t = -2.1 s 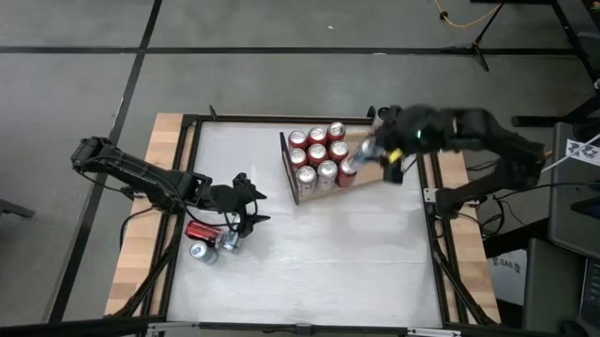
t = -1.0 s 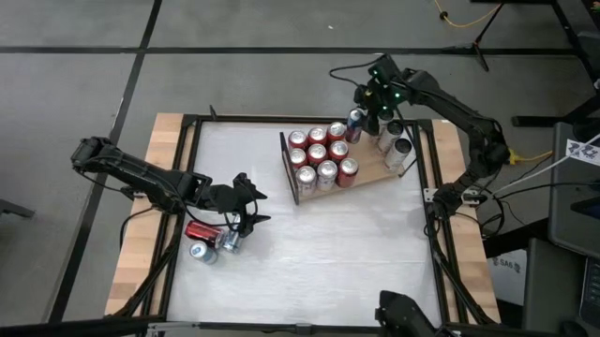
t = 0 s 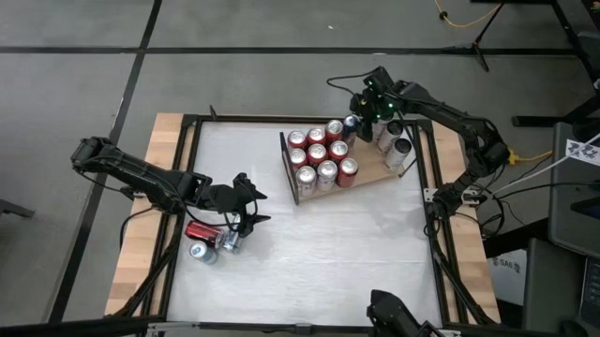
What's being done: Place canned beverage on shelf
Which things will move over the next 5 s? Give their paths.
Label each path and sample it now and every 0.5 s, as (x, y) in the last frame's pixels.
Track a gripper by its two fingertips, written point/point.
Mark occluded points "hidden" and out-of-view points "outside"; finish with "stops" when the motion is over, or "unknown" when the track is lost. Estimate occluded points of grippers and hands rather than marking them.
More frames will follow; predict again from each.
robot's left gripper: (268, 198)/(271, 217) (268, 198)/(271, 216) (268, 198)/(271, 216) (268, 198)/(271, 216) (268, 198)/(271, 216) (268, 198)/(271, 216) (268, 198)/(271, 216) (268, 198)/(271, 216) (269, 198)/(272, 216) (267, 192)/(274, 206) (236, 197)/(249, 207)
robot's right gripper: (348, 130)/(350, 119) (349, 132)/(352, 120) (350, 131)/(352, 119) (353, 133)/(355, 121) (352, 133)/(354, 120) (351, 131)/(353, 119) (351, 131)/(354, 119) (351, 133)/(354, 116) (354, 131)/(358, 112) (357, 126)/(362, 107) (367, 118)/(374, 97)

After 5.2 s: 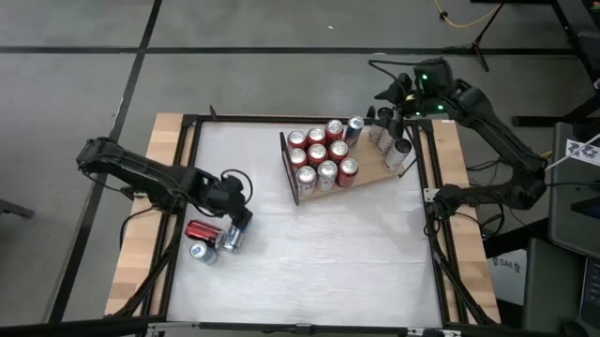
blue and silver slim can: (234, 237) (234, 237) (236, 237) (264, 237) (305, 228) (329, 220) (337, 220) stops
robot's left gripper: (233, 208)/(247, 218) (237, 217)/(251, 228) (237, 220)/(251, 230) (261, 227)/(269, 234) (312, 203)/(318, 213) (333, 209)/(337, 221) (345, 208)/(348, 221) (344, 211)/(347, 224) stops
robot's right gripper: (370, 121)/(375, 99) (361, 156)/(354, 131) (355, 182)/(345, 156) (354, 207)/(342, 183) (353, 219)/(341, 196) (347, 217)/(337, 194) (348, 217)/(339, 194) (352, 223)/(345, 199) (345, 228)/(343, 204) stops

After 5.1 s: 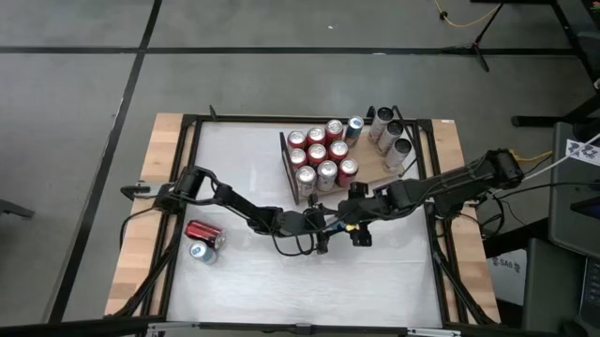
blue and silver slim can: (337, 223) (337, 223) (337, 223) (351, 219) (367, 205) (378, 185) (377, 167) (373, 150) (357, 143) stops
robot's left gripper: (341, 213)/(344, 227) (341, 213)/(344, 227) (341, 213)/(345, 229) (341, 213)/(345, 233) (342, 214)/(345, 234) (344, 217)/(348, 238) (345, 206)/(349, 228) (328, 193)/(331, 217) (305, 178)/(307, 201) stops
robot's right gripper: (345, 230)/(344, 206) (343, 229)/(343, 211) (344, 230)/(343, 215) (354, 228)/(352, 214) (372, 219)/(368, 203) (390, 188)/(386, 173) (388, 164)/(383, 150) (380, 156)/(374, 143) (370, 157)/(363, 146) (366, 154)/(360, 143) (362, 152)/(356, 140)

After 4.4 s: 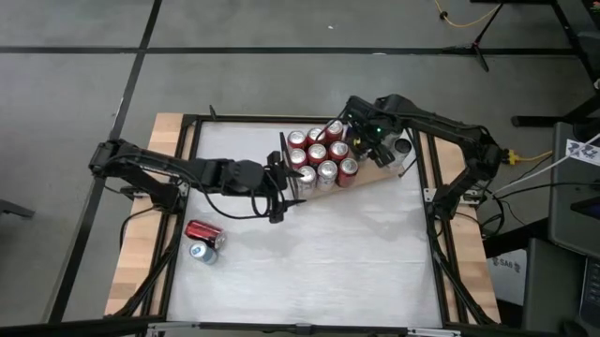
robot's left gripper: (304, 176)/(306, 199) (304, 177)/(306, 200) (304, 177)/(306, 200) (304, 177)/(306, 200) (304, 177)/(306, 200) (304, 177)/(306, 200) (304, 177)/(306, 200) (304, 182)/(305, 205) (295, 191)/(298, 212) (233, 227)/(243, 235) (192, 244)/(212, 247)
robot's right gripper: (367, 155)/(360, 143) (363, 153)/(357, 141) (362, 152)/(356, 141) (365, 151)/(358, 140) (365, 152)/(358, 139) (365, 152)/(357, 137) (363, 148)/(355, 132) (365, 140)/(360, 122) (352, 160)/(346, 143) (335, 187)/(325, 168) (328, 202)/(316, 184)

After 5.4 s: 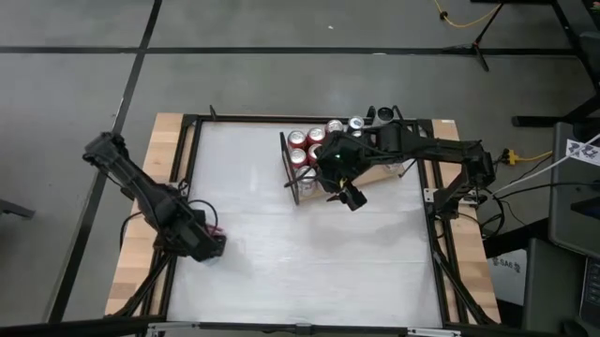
blue and silver slim can: (203, 253) (203, 254) (203, 255) (203, 256) hidden hidden hidden (250, 253) (290, 238) (330, 223) hidden
robot's left gripper: (188, 256)/(210, 257) (189, 253)/(211, 255) (191, 257)/(213, 259) (188, 257)/(210, 258) (187, 253)/(209, 254) (188, 255)/(210, 258) (194, 255)/(209, 258) (223, 251)/(234, 258) (292, 210)/(297, 223) (321, 208)/(319, 221) (310, 209)/(306, 222)
robot's right gripper: (327, 200)/(316, 182) (327, 201)/(316, 182) (327, 201)/(316, 182) (327, 201)/(316, 182) (327, 201)/(316, 182) (327, 201)/(316, 182) (334, 194)/(324, 175) (354, 189)/(347, 168) (376, 191)/(373, 171) (387, 185)/(386, 165) (380, 186)/(379, 166)

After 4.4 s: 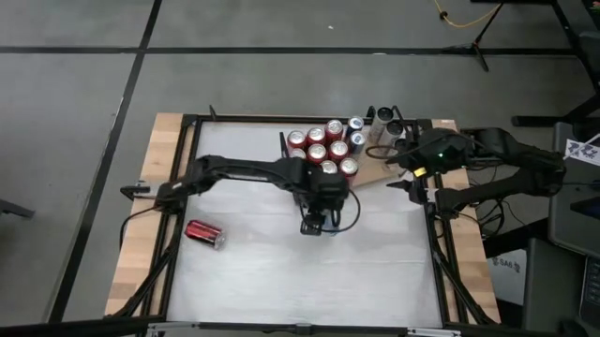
blue and silver slim can: (330, 223) hidden hidden hidden hidden (310, 220) stops
robot's left gripper: (324, 207)/(322, 221) (311, 208)/(307, 221) (311, 210)/(305, 226) (312, 209)/(306, 225) (313, 206)/(306, 226) (312, 202)/(306, 225) (295, 191)/(291, 216) (265, 177)/(267, 205) (255, 189)/(258, 214) (259, 200)/(262, 225) (260, 200)/(263, 225)
robot's right gripper: (387, 185)/(386, 165) (381, 185)/(381, 165) (376, 187)/(375, 167) (376, 187)/(375, 167) (376, 187)/(375, 167) (375, 187)/(375, 167) (352, 187)/(353, 167) (325, 215)/(322, 195) (312, 224)/(308, 205) (310, 225)/(306, 206) (311, 228)/(307, 210)

